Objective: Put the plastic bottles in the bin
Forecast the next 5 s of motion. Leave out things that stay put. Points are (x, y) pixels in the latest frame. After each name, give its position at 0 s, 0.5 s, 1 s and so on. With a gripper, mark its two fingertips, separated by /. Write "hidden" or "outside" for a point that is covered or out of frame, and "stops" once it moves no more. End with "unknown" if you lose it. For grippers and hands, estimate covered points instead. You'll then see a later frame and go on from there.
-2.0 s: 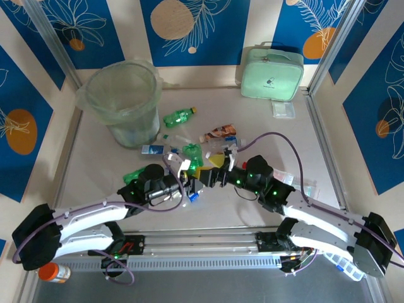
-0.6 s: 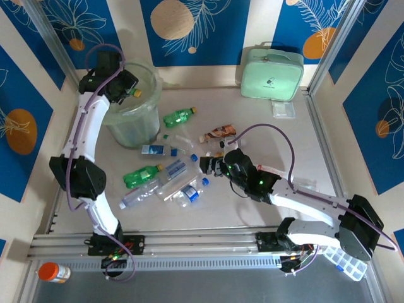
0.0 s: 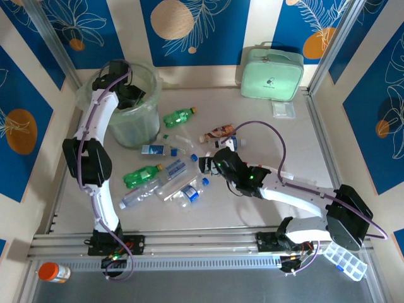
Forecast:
green bottle with yellow cap: (126, 100) (128, 107) (128, 114) (129, 118) stops
robot's left gripper: (134, 110)/(141, 99) (134, 118)/(145, 101) (125, 108)/(137, 90) (114, 118)/(132, 100) (124, 118)/(147, 108) (153, 160)/(173, 159) (149, 158)/(169, 159) (148, 158)/(167, 158) (146, 157)/(165, 157) stops
robot's right gripper: (205, 158)/(225, 155) (205, 158)/(225, 155) (205, 158)/(225, 155) (205, 157)/(224, 154) (204, 156)/(223, 153) (205, 136)/(219, 139) (193, 113)/(203, 122) (188, 103)/(197, 114) (189, 108)/(196, 119) (190, 110)/(192, 115) (191, 113)/(193, 117)

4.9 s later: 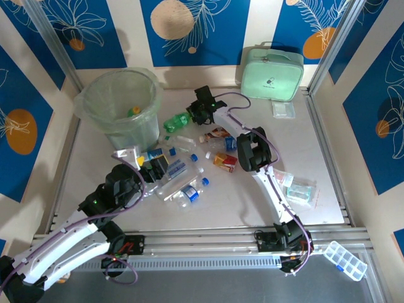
green bottle with yellow cap: (179, 121) (184, 109) (199, 143) (208, 161) (208, 169) (204, 170) (203, 169) (198, 161) (185, 113) (133, 81) (125, 98)
robot's left gripper: (144, 157)/(163, 156) (143, 157)/(164, 156) (164, 161)/(183, 165) (189, 166)/(206, 179) (199, 170)/(214, 185) (201, 169)/(210, 179) (200, 169)/(208, 177) (194, 163)/(203, 170) (184, 119)/(197, 124) (123, 81)/(136, 74) (115, 99)/(127, 93)
robot's right gripper: (189, 112)/(191, 116) (196, 95)/(199, 99) (208, 122)/(212, 124) (216, 146)/(221, 147) (208, 151)/(213, 151) (206, 152)/(210, 151) (201, 152)/(211, 150) (213, 149)/(226, 145) (219, 147)/(235, 146) (214, 149)/(231, 149) (208, 150)/(225, 150)

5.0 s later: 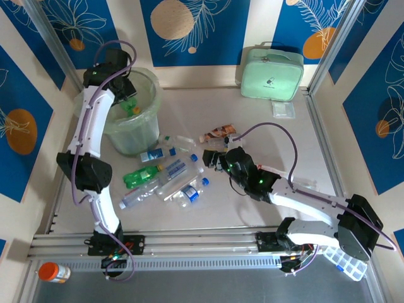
green bottle with yellow cap: (125, 98) (124, 107) (123, 111) (123, 115) (122, 119) (123, 127) hidden (123, 129) stops
robot's left gripper: (115, 99)/(127, 93) (111, 111)/(123, 107) (112, 120)/(123, 117) (109, 122)/(121, 118) (108, 123)/(126, 118) (107, 115)/(124, 107) (120, 117)/(139, 112) (164, 166)/(180, 172) (182, 186)/(195, 194) (186, 188)/(197, 196) (187, 188)/(198, 196)
robot's right gripper: (208, 150)/(226, 150) (205, 151)/(222, 150) (210, 146)/(227, 147) (210, 146)/(227, 147) (210, 146)/(227, 147) (209, 146)/(227, 147) (208, 149)/(225, 147) (216, 148)/(233, 147) (229, 142)/(246, 146) stops

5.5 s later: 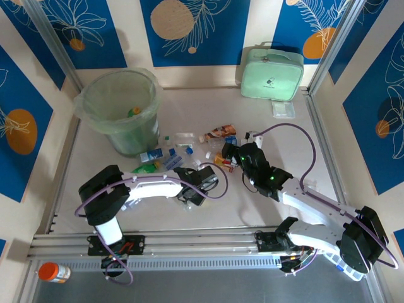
clear bottle with blue cap and blue label: (191, 193) (184, 174) (177, 155) (150, 107) (131, 90) (128, 99) (127, 104) (125, 107) (124, 110) (123, 115) (122, 119)
robot's left gripper: (190, 191)/(200, 197) (190, 182)/(200, 188) (180, 157)/(190, 162) (145, 100)/(157, 98) (121, 88)/(130, 82) (128, 107)/(135, 100) (135, 114)/(143, 107) (133, 120)/(148, 108) (122, 118)/(137, 107) (125, 122)/(135, 116) (124, 121)/(137, 113)
robot's right gripper: (230, 145)/(246, 148) (233, 142)/(249, 147) (218, 147)/(234, 148) (206, 152)/(223, 149) stops

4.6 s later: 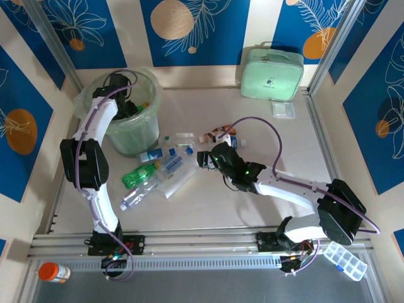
clear bottle with red cap: (269, 173) (269, 173) (269, 173) (269, 173) hidden (269, 173) (269, 173) (270, 170) (271, 165) (254, 158) (224, 149)
robot's left gripper: (125, 122)/(135, 117) (123, 117)/(137, 109) (122, 111)/(140, 103) (163, 153)/(182, 157) (169, 160)/(187, 164) (162, 160)/(180, 163) (159, 161)/(178, 163) (158, 160)/(176, 162) (154, 159)/(173, 160) (152, 159)/(172, 163) (194, 174)/(208, 187)
robot's right gripper: (203, 153)/(220, 151) (203, 153)/(220, 151) (203, 153)/(220, 151) (204, 151)/(222, 148) (215, 143)/(235, 142) (253, 149)/(271, 161) (279, 166)/(281, 188) (275, 168)/(275, 185) (275, 169)/(275, 177) (261, 144)/(266, 151) (223, 142)/(230, 144)

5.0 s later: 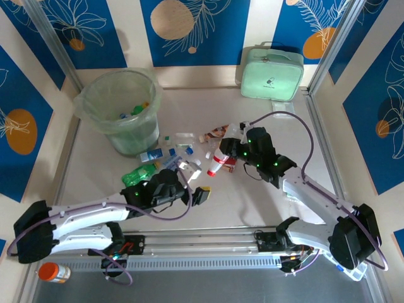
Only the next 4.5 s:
clear bottle with red cap: (224, 149) (211, 152) (200, 162) (197, 166) (193, 163) (185, 148) (152, 122) (120, 95) (120, 98) (120, 104)
robot's left gripper: (195, 174)/(208, 187) (198, 171)/(212, 184) (189, 162)/(204, 172) (193, 166)/(202, 173) (190, 163)/(199, 169) (183, 149)/(192, 152) (133, 96)/(143, 91) (123, 101)/(128, 93) (126, 104)/(130, 97) (126, 120)/(134, 106)
robot's right gripper: (222, 143)/(230, 144) (208, 147)/(214, 147) (196, 157)/(201, 155) (191, 161)/(196, 158) (194, 159)/(206, 153) (217, 140)/(235, 143) (221, 146)/(239, 150) (218, 150)/(237, 154) (209, 153)/(229, 155) (205, 153)/(225, 154)

